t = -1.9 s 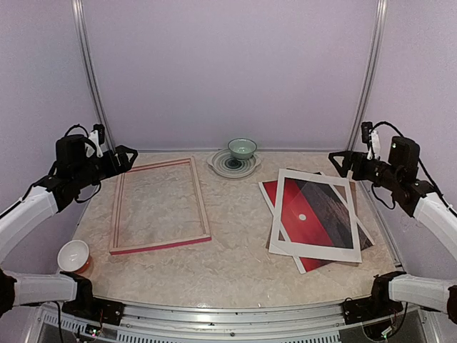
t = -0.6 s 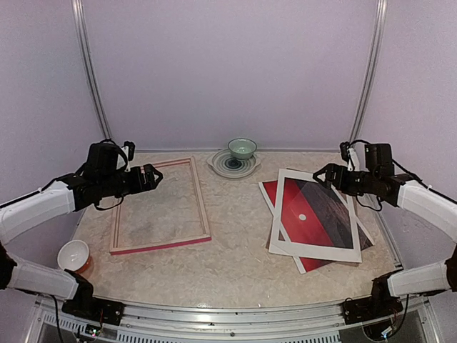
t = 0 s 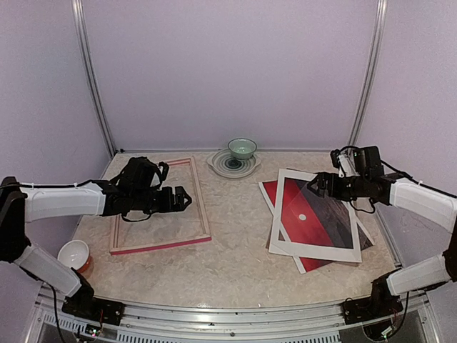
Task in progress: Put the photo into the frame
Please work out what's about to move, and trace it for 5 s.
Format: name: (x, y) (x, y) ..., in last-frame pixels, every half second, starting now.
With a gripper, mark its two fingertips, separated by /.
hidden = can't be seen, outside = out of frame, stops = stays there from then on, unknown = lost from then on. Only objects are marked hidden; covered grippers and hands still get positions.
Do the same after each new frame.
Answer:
wooden picture frame: (159, 204) (159, 204) (159, 204) (161, 209) (166, 215) (172, 220) (176, 226) (179, 229) stops
robot's left gripper: (167, 204)/(191, 200) (184, 218)/(208, 218) (198, 232)/(222, 234) (204, 239)/(226, 242) (211, 251)/(232, 255) (217, 263)/(236, 270) (219, 269)/(235, 278) (224, 275)/(239, 286) (232, 253)/(251, 265) (219, 203)/(243, 208) (213, 216)/(232, 219)

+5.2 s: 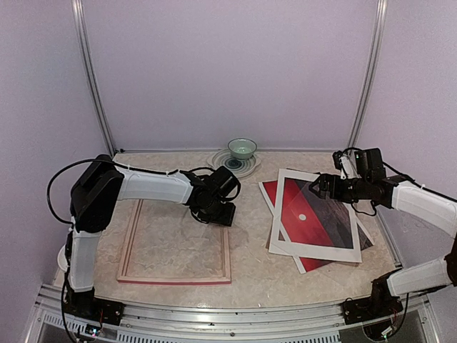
wooden picture frame: (179, 229) (185, 230) (197, 221) (200, 219) (203, 217) stops
robot's left gripper: (216, 219)/(232, 221) (228, 225)/(238, 227) (240, 224)/(247, 225) (242, 218)/(249, 219) (246, 214)/(252, 214) (243, 210)/(256, 209) (211, 189)/(238, 187) (256, 186)/(282, 192) (261, 216)/(285, 224) (233, 210)/(258, 215) (156, 199)/(181, 192)
robot's right gripper: (309, 188)/(330, 192) (309, 188)/(330, 192) (309, 188)/(329, 192) (309, 187)/(329, 192) (309, 187)/(329, 192) (309, 187)/(330, 192) (312, 192)/(334, 198) (322, 197)/(344, 205) (321, 210)/(343, 218) (318, 210)/(340, 218) (307, 206)/(329, 212)

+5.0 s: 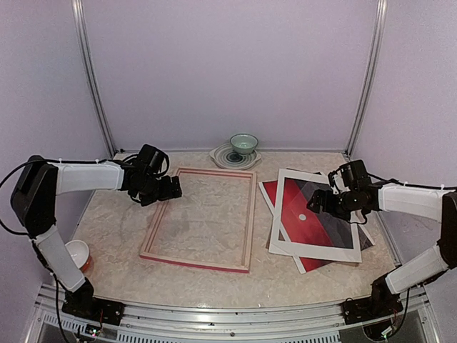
robot's left gripper: (156, 199)/(181, 192) (149, 206)/(172, 199) (153, 215)/(166, 211) (156, 220)/(164, 218) (154, 228)/(162, 225) (146, 207)/(171, 201) (215, 173)/(243, 175) (253, 205)/(277, 214) (267, 218)/(288, 229) (266, 227)/(287, 239) (267, 229)/(287, 240)
robot's right gripper: (307, 206)/(329, 212) (307, 206)/(329, 211) (306, 205)/(328, 210) (306, 205)/(327, 210) (305, 204)/(327, 210) (305, 204)/(327, 210) (311, 209)/(334, 215) (323, 212)/(345, 221) (322, 217)/(344, 225) stops

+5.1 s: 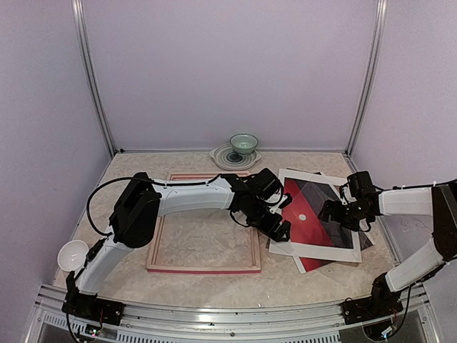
robot's left gripper: (268, 229)/(288, 241) (268, 230)/(289, 239) (270, 229)/(290, 235) (271, 229)/(290, 232) (275, 226)/(293, 226) (274, 234)/(292, 229) (278, 234)/(294, 224) (284, 230)/(295, 221) (282, 232)/(287, 229) (281, 235)/(282, 235) (278, 230)/(279, 229)
robot's right gripper: (319, 216)/(341, 224) (319, 215)/(340, 223) (318, 214)/(339, 222) (317, 213)/(339, 221) (317, 212)/(338, 220) (316, 212)/(337, 219) (316, 212)/(337, 219) (316, 212)/(337, 219) (316, 212)/(337, 219) (317, 215)/(338, 223) (324, 191)/(344, 200)

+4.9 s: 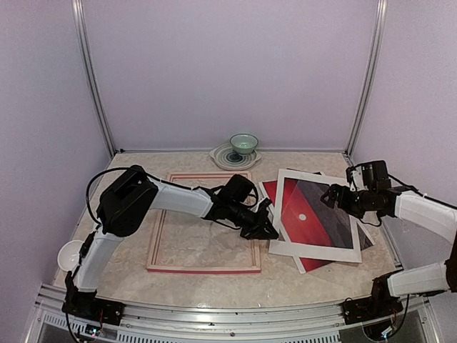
clear plastic sheet: (310, 214) (306, 209) (284, 212) (263, 214) (242, 216) (230, 216) (222, 218) (213, 219) (210, 220) stops
white mat board: (315, 215) (315, 215) (315, 215) (313, 214) (306, 211) (303, 207) stops
robot's left gripper: (277, 237)/(277, 237) (274, 224)/(275, 224) (250, 222)/(251, 221) (226, 233)/(226, 233) (208, 235)/(208, 235) (195, 233)/(195, 232) (187, 236)/(187, 236) (176, 238)/(177, 238) (172, 240)/(172, 239) (168, 240)/(169, 240) (167, 241)/(167, 240)
robot's right gripper: (322, 198)/(343, 207) (324, 192)/(344, 201) (321, 194)/(342, 203) (313, 200)/(332, 209) (297, 203)/(317, 212) (294, 207)/(315, 215) stops

